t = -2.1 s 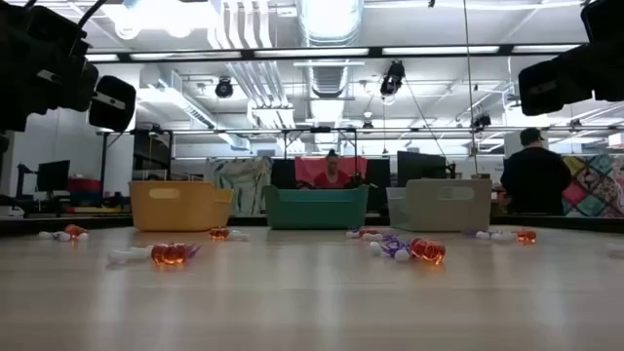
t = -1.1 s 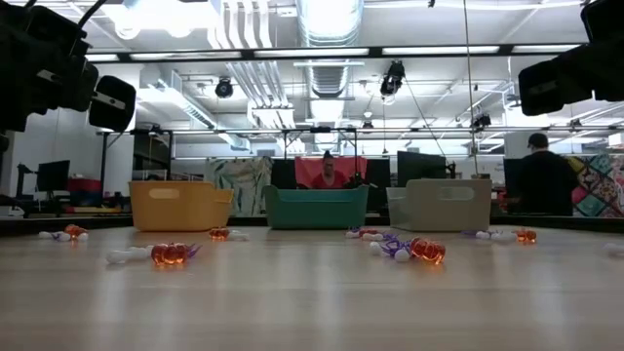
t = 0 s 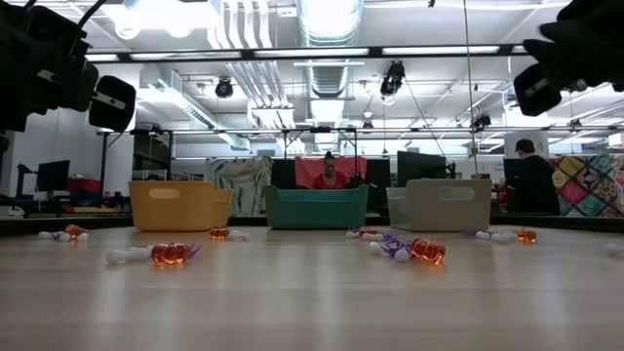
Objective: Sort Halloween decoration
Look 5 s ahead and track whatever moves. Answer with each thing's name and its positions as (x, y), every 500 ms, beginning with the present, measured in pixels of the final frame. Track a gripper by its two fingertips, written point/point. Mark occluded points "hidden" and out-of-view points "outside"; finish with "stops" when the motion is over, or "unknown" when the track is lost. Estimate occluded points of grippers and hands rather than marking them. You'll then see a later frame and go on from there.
robot's left gripper: (76, 62)/(57, 52) outside outside outside (175, 12)/(167, 0) (213, 12)/(207, 2) (252, 40)/(248, 30) (273, 63)/(269, 52) (259, 43)/(256, 39) (253, 45)/(253, 44) (258, 44)/(258, 43)
robot's right gripper: (528, 55)/(518, 64) (473, 66)/(471, 72) (463, 37)/(462, 42) (436, 37)/(435, 43) (431, 81)/(432, 87) (413, 109)/(415, 113) (389, 126)/(392, 129) (382, 151)/(385, 152) (400, 181)/(399, 180) (381, 190)/(381, 189) (368, 185)/(371, 183)

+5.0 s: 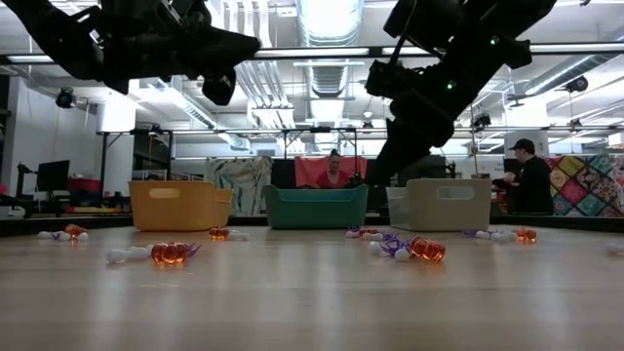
orange translucent pumpkin: (368, 234) (368, 234) (368, 234) (368, 234) (366, 234) (364, 234) (363, 234) (360, 233) (358, 220) (354, 179) (392, 143)
white plastic bone: (356, 234) (356, 234) (356, 234) (356, 234) (355, 234) (355, 234) (355, 234) (298, 229) (228, 232) (200, 231) (192, 233)
purple plastic spider: (356, 231) (356, 231) (356, 231) (356, 231) (356, 231) (356, 231) (356, 231) (325, 228) (304, 228) stops
robot's right gripper: (368, 185)/(371, 183) (364, 223)/(367, 217) (365, 235)/(369, 230) (367, 233)/(369, 231) (366, 240)/(369, 237) (365, 240)/(369, 236) (364, 243)/(368, 239) (366, 242)/(367, 240) (364, 227)/(365, 226) (353, 171)/(355, 171) (394, 144)/(397, 145)

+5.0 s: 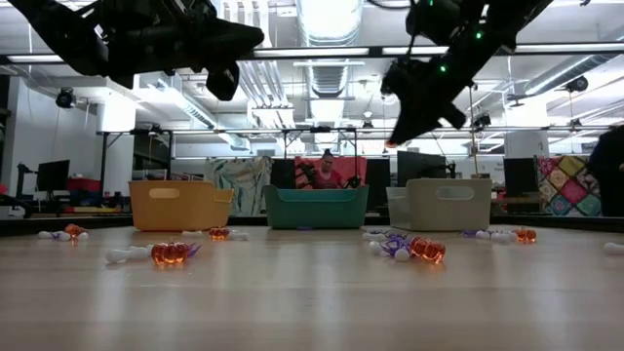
robot's left gripper: (263, 35)/(262, 35) (264, 31)/(263, 30) (264, 31)/(263, 30) (264, 31)/(263, 30) (267, 37)/(267, 36) (271, 54)/(271, 54) (270, 69)/(270, 69) (260, 101)/(260, 100) (207, 155)/(207, 154) (197, 199)/(193, 196) (188, 230)/(183, 230)
robot's right gripper: (394, 144)/(397, 145) (433, 177)/(436, 177) (433, 177)/(436, 177) (429, 177)/(439, 177) (418, 150)/(427, 152) (401, 130)/(406, 132) (401, 132)/(402, 133) (406, 108)/(406, 113) (407, 112)/(408, 116) (411, 121)/(411, 124) (405, 116)/(406, 119)

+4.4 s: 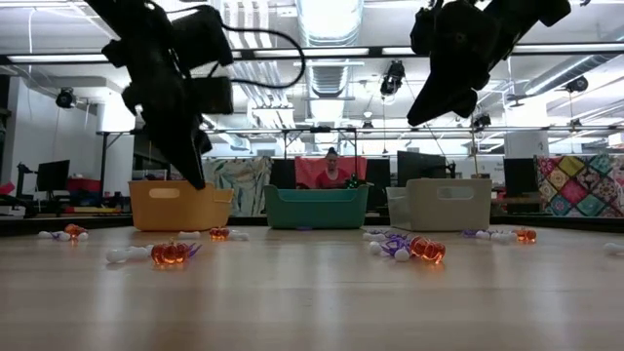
white plastic bone: (188, 235) (189, 235) (189, 235) (190, 234) (197, 207) (206, 157) (199, 152) (194, 169) hidden hidden hidden
robot's left gripper: (199, 189)/(196, 186) (188, 227)/(183, 226) (187, 234)/(184, 234) (186, 238)/(185, 239) (197, 211)/(197, 211) (204, 149)/(204, 149) (192, 154)/(192, 154) (189, 176)/(189, 176) (188, 189)/(188, 189) (194, 200)/(194, 200) (202, 208)/(202, 208)

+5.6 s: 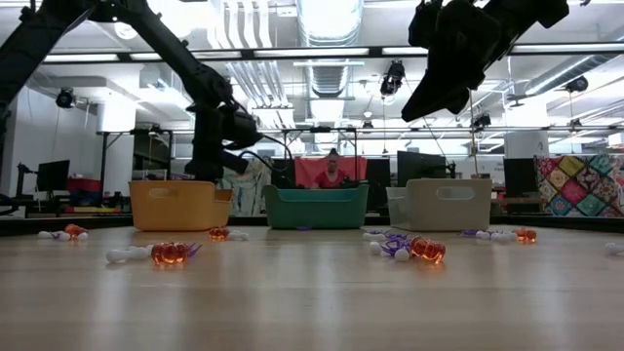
robot's left gripper: (201, 211)/(201, 211) (204, 211)/(203, 212) (194, 202)/(194, 203) (221, 156)/(222, 155) (238, 119)/(239, 117) (238, 105)/(239, 103) (237, 108)/(238, 106) (239, 105)/(240, 103) stops
robot's right gripper: (404, 116)/(404, 119) (404, 116)/(404, 119) (393, 108)/(394, 111) (356, 114)/(358, 117) (321, 145)/(324, 146) (301, 185)/(303, 184) (308, 195)/(310, 193) (302, 213)/(304, 211) (305, 215)/(306, 214) (306, 221)/(307, 220) (305, 226)/(306, 225)

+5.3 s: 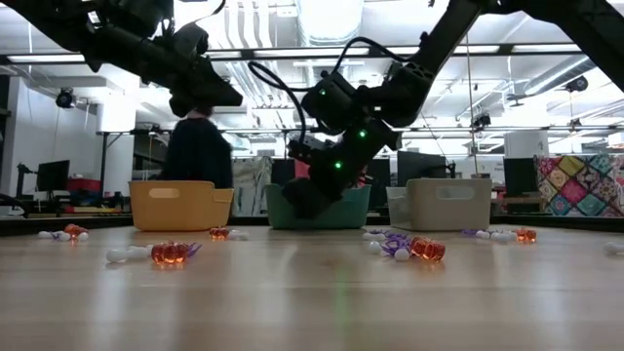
robot's left gripper: (241, 102)/(241, 100) (241, 102)/(241, 100) (241, 101)/(242, 99) (241, 100)/(242, 98) (254, 114)/(255, 112) (281, 142)/(281, 140) (292, 149)/(293, 147) (289, 156)/(289, 154) (287, 158)/(288, 156) (276, 113)/(276, 111) (271, 89)/(271, 87)
robot's right gripper: (297, 216)/(298, 215) (308, 224)/(309, 223) (299, 229)/(300, 228) (298, 211)/(300, 210) (322, 178)/(323, 178) (325, 189)/(326, 189) (318, 179)/(318, 179) (302, 160)/(303, 161) (293, 170)/(297, 170) (296, 211)/(301, 208) (293, 235)/(297, 231)

